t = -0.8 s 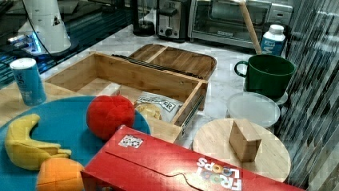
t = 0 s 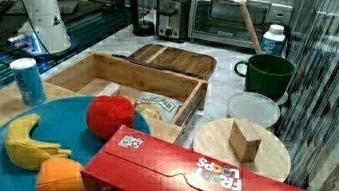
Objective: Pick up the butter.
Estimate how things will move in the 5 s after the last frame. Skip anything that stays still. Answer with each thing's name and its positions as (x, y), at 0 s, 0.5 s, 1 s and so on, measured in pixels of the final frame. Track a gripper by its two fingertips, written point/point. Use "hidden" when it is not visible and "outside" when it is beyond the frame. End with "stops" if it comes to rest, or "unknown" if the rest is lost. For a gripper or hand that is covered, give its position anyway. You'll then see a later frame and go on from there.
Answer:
stick of butter: (105, 95) (105, 95) (105, 95) (105, 95) (105, 95) (105, 95) (105, 95) (104, 95) (103, 95) (100, 92) (94, 83)
black robot gripper: outside outside outside outside outside (91, 72)/(126, 81) (87, 80)/(119, 90) (87, 87)/(113, 96) (90, 92)/(109, 97) (91, 93)/(105, 96) (86, 80)/(99, 85)

